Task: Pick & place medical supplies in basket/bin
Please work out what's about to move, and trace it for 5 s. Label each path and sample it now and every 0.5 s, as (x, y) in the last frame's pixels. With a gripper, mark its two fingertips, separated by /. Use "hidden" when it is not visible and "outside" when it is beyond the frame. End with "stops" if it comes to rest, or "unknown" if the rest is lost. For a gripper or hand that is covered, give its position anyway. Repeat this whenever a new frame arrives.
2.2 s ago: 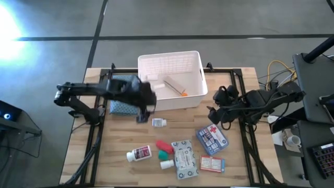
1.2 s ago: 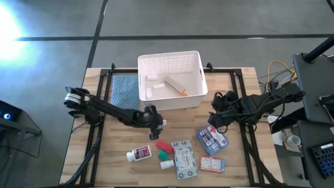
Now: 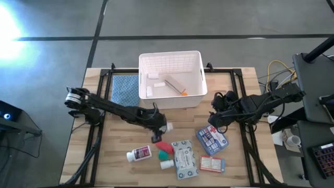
small white bottle with blue label: (165, 127) (178, 85) hidden (158, 88) stops
large white bottle with maroon label: (140, 154) (140, 154) (140, 154) (140, 154) (140, 154) (140, 154) (140, 154) (139, 152) (143, 101) (164, 65) (161, 79)
robot's left gripper: (164, 125)/(165, 132) (176, 79)/(179, 88) (163, 78)/(166, 90) (144, 135)/(145, 147) (137, 149)/(140, 161) (138, 150)/(142, 161) (139, 149)/(141, 160) (137, 146)/(139, 155) (143, 95)/(149, 105) (163, 64)/(169, 72) (162, 68)/(168, 77)
robot's right gripper: (210, 112)/(216, 102) (209, 110)/(217, 101) (209, 111)/(216, 102) (208, 112)/(214, 103) (206, 112)/(213, 103) (206, 111)/(213, 102) (206, 111)/(213, 101) (206, 111)/(213, 101) (205, 107)/(213, 98) (206, 114)/(213, 104) (208, 122)/(215, 113)

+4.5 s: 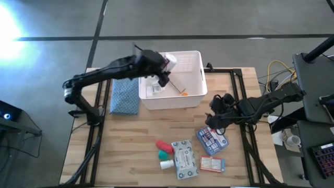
large white bottle with maroon label: (164, 65) (161, 79) (158, 92) (157, 96) hidden hidden hidden hidden hidden hidden hidden
blue first aid kit: (212, 139) (212, 139) (212, 139) (212, 139) (212, 139) (212, 139) (210, 138) (202, 134) (196, 130) stops
robot's left gripper: (163, 64)/(169, 72) (162, 68)/(168, 77) (162, 70)/(167, 80) (158, 86)/(163, 97) (153, 126)/(156, 136) (149, 135)/(153, 143) (149, 135)/(153, 143) (149, 135)/(153, 143) (154, 127)/(159, 134) (163, 123)/(169, 128) (178, 130)/(185, 135)
robot's right gripper: (206, 114)/(213, 104) (208, 122)/(215, 113) (209, 124)/(215, 115) (211, 142)/(216, 133) (193, 151)/(195, 142) (209, 142)/(216, 135) (216, 144)/(225, 140) (206, 133)/(214, 132) (194, 132)/(198, 129) (204, 133)/(212, 131) (201, 132)/(206, 132)

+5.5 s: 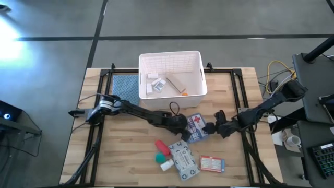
robot's left gripper: (181, 131)/(188, 137) (183, 132)/(189, 136) (183, 130)/(190, 134) (184, 129)/(190, 133) (184, 131)/(190, 136) (184, 132)/(190, 136) (191, 126)/(197, 132) (192, 127)/(198, 132) (190, 129)/(196, 134) (193, 125)/(198, 131) (178, 125)/(184, 132)
robot's right gripper: (202, 129)/(209, 128) (201, 130)/(206, 129) (201, 137)/(206, 135) (198, 139)/(203, 136) (209, 133)/(217, 130) (209, 128)/(214, 126) (213, 127)/(214, 127) (207, 129)/(207, 129) (206, 131)/(206, 131) (209, 128)/(209, 128) (208, 127)/(210, 126)

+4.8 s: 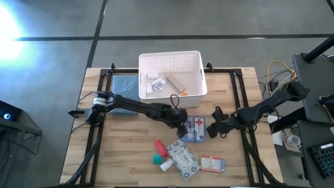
blue first aid kit: (193, 129) (193, 129) (193, 129) (192, 130) (192, 134) (192, 134) (198, 136) (198, 136) (198, 136) (196, 137) (194, 138)
small plain white bottle: (166, 165) (166, 165) (166, 165) (166, 165) (166, 165) (166, 165) (166, 165) (166, 165) (166, 165) (165, 165) (160, 168)
robot's left gripper: (179, 123)/(185, 130) (179, 125)/(185, 132) (174, 127)/(180, 132) (175, 126)/(181, 132) (175, 128)/(182, 133) (175, 125)/(181, 130) (175, 126)/(182, 131) (183, 130)/(189, 135) (181, 133)/(187, 138) (182, 130)/(188, 135) (181, 129)/(187, 134)
robot's right gripper: (208, 128)/(209, 127) (205, 124)/(210, 122) (202, 121)/(207, 121) (195, 122)/(200, 121) (189, 124)/(192, 121) (191, 126)/(195, 121) (203, 124)/(208, 119) (206, 130)/(211, 128) (207, 132)/(211, 131) (203, 132)/(206, 131) (200, 133)/(205, 130)

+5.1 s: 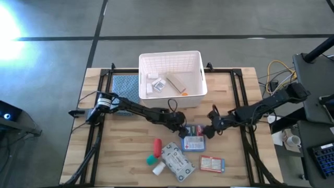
blue first aid kit: (194, 138) (194, 138) (192, 138) (191, 138) (192, 138) (202, 134) (202, 134) (201, 134) (200, 134) stops
robot's left gripper: (180, 129)/(186, 134) (179, 130)/(185, 135) (181, 129)/(187, 134) (179, 128)/(185, 133) (179, 130)/(185, 135) (180, 128)/(186, 133) (186, 127)/(192, 132) (186, 128)/(192, 133) stops
robot's right gripper: (202, 133)/(207, 130) (202, 132)/(207, 132) (201, 133)/(205, 132) (196, 133)/(200, 131) (194, 131)/(199, 127) (192, 131)/(196, 127) (205, 129)/(212, 127) (208, 133)/(214, 134) (207, 133)/(213, 133) (205, 132)/(209, 131) (204, 132)/(208, 131)

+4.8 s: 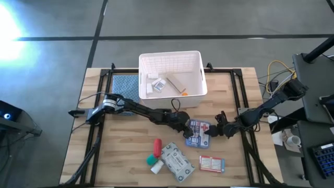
blue first aid kit: (198, 134) (198, 135) (198, 138) (197, 138) (200, 136) (205, 133) (207, 131) (202, 133) (201, 133) (200, 134) (199, 135)
robot's left gripper: (188, 130)/(193, 135) (188, 131)/(194, 136) (187, 135)/(192, 140) (187, 136)/(192, 142) (187, 134)/(192, 139) (188, 135)/(193, 140) (193, 132)/(198, 138) (190, 134)/(195, 139) (189, 133)/(194, 139) (189, 133)/(194, 139) (181, 130)/(186, 138)
robot's right gripper: (204, 132)/(208, 131) (204, 133)/(209, 131) (203, 133)/(207, 131) (202, 134)/(206, 131) (199, 135)/(203, 132) (212, 129)/(219, 127) (212, 130)/(218, 130) (207, 131)/(212, 131) (203, 132)/(206, 131) (202, 136)/(206, 135) (199, 137)/(201, 135)

